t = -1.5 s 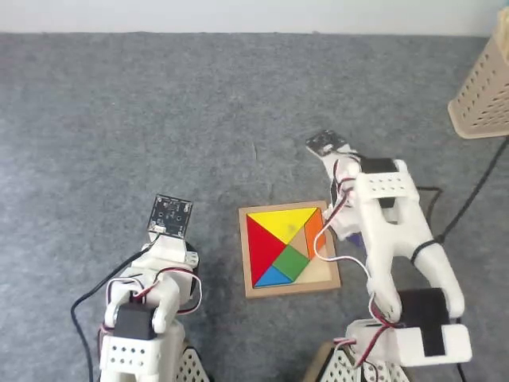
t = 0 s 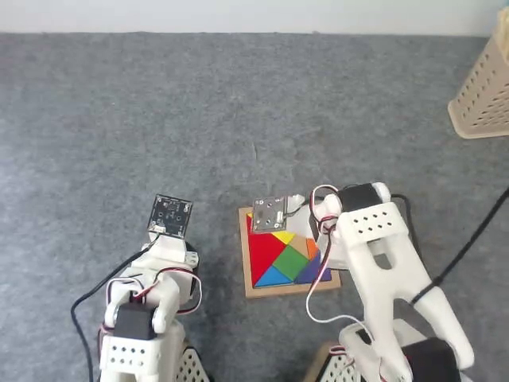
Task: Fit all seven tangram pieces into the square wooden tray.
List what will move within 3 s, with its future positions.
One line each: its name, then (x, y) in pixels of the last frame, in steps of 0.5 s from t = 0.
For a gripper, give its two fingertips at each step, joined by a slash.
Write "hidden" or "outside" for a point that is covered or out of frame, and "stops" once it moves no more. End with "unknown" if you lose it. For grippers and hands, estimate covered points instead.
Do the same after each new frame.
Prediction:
right gripper: (322, 251)/(323, 267) (329, 248)/(316, 261) (358, 243)/(349, 250) (383, 240)/(376, 242) stops

